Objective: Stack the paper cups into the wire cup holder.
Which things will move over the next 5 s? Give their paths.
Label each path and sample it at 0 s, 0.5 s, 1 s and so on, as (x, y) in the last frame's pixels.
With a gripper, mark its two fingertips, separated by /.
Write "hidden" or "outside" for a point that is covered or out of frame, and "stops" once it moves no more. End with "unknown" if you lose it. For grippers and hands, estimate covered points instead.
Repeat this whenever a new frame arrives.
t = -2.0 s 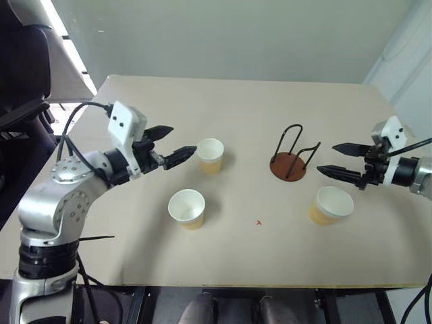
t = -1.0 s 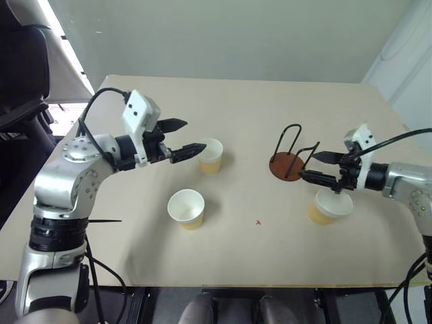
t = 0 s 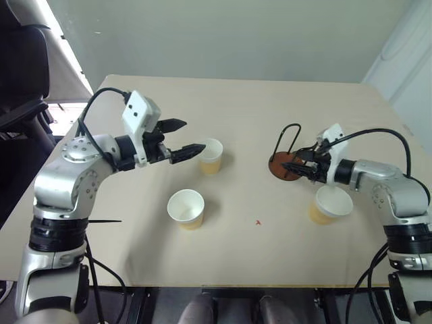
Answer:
wire cup holder with wooden base: (291, 156) (280, 168) (267, 183) (256, 197) (252, 208) stops
left gripper: (187, 123)/(206, 146) (192, 137)/(206, 163) (198, 154)/(205, 185) (198, 171)/(200, 206) (200, 173)/(200, 209) (204, 170)/(204, 206) (207, 169)/(207, 204) (200, 147)/(203, 182) (198, 134)/(197, 167) (209, 137)/(203, 168) (212, 140)/(204, 170)
right gripper: (292, 153)/(281, 164) (278, 166)/(274, 173) (267, 184)/(265, 190) (257, 200)/(256, 206) (253, 213)/(253, 219) (259, 203)/(261, 241) (281, 205)/(283, 241) (292, 176)/(290, 213) (285, 165)/(282, 202) (282, 160)/(280, 199) (282, 160)/(281, 199)

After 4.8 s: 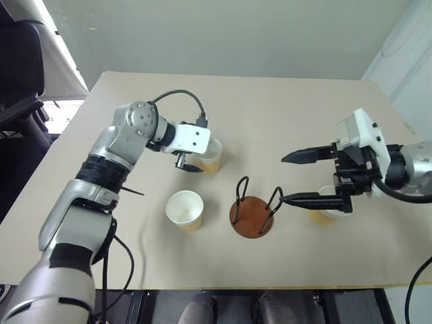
yellow and white paper cup: (209, 156) (209, 156) (209, 156) (210, 154) (218, 137) (234, 123) (260, 146) (267, 163) (263, 176) (260, 189) (256, 202)
left gripper: (210, 139)/(204, 171) (215, 141)/(205, 170) (213, 152)/(207, 167) (211, 159)/(209, 165) (217, 142)/(217, 150) (229, 127)/(233, 139) (253, 147)/(255, 160) (259, 163)/(260, 175) (256, 176)/(256, 188) (261, 181)/(251, 198) (270, 182)/(246, 207)
right gripper: (281, 160)/(279, 199) (284, 160)/(283, 198) (288, 149)/(287, 187) (294, 134)/(291, 174) (300, 129)/(297, 169) (316, 125)/(309, 166) (333, 128)/(322, 173) (353, 112)/(338, 164) (358, 114)/(343, 168) (358, 121)/(343, 172) (362, 115)/(345, 166)

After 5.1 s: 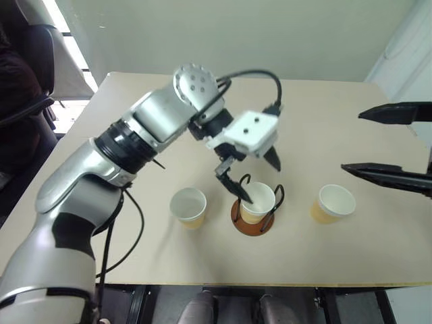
yellow and white paper cup: (331, 205) (331, 205) (331, 205) (329, 203) (325, 179) (291, 160) (275, 166) (268, 180) (262, 188) (257, 198) (257, 198)
left gripper: (279, 171)/(253, 203) (251, 147)/(235, 183) (227, 140)/(217, 178) (218, 144)/(211, 180) (200, 156)/(196, 190) (207, 155)/(201, 189) (210, 154)/(204, 188) (210, 154)/(204, 187) (210, 154)/(204, 187) (207, 156)/(201, 190) (194, 168)/(186, 205)
right gripper: (358, 117)/(341, 166) (338, 167)/(327, 206) (332, 193)/(327, 225) (321, 202)/(320, 215) (327, 184)/(320, 192) (295, 166)/(288, 177) (278, 174)/(272, 185) (269, 187)/(267, 198) (259, 188)/(265, 208) (259, 168)/(267, 211) (280, 138)/(277, 184)

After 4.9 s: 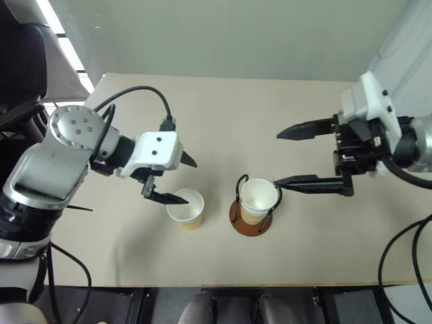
yellow and white paper cup: (186, 209) (186, 209) (186, 209) (186, 208) (186, 206) (186, 205) (205, 175) (225, 144) (245, 146) (263, 166) (262, 175)
left gripper: (197, 167)/(189, 202) (182, 175)/(172, 213) (185, 186)/(172, 223) (185, 196)/(174, 226) (185, 205)/(179, 223) (186, 213)/(184, 221) (201, 179)/(203, 191) (217, 146)/(223, 161) (236, 146)/(242, 163) (255, 164)/(258, 180) (255, 175)/(256, 189)
right gripper: (277, 136)/(273, 182) (291, 144)/(293, 192) (298, 145)/(303, 196) (301, 144)/(306, 196) (301, 141)/(305, 192) (301, 139)/(304, 189) (304, 146)/(307, 194) (307, 154)/(309, 199) (317, 153)/(317, 197) (324, 149)/(321, 193) (325, 147)/(321, 191)

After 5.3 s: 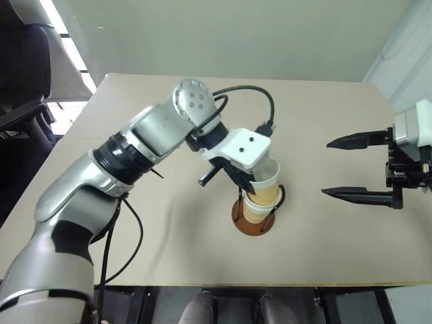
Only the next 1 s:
yellow and white paper cup: (262, 181) (262, 193) (262, 193)
left gripper: (255, 181)/(255, 194) (279, 163)/(258, 198) (236, 119)/(245, 148)
right gripper: (326, 146)/(321, 190) (325, 142)/(319, 186) (337, 133)/(317, 153)

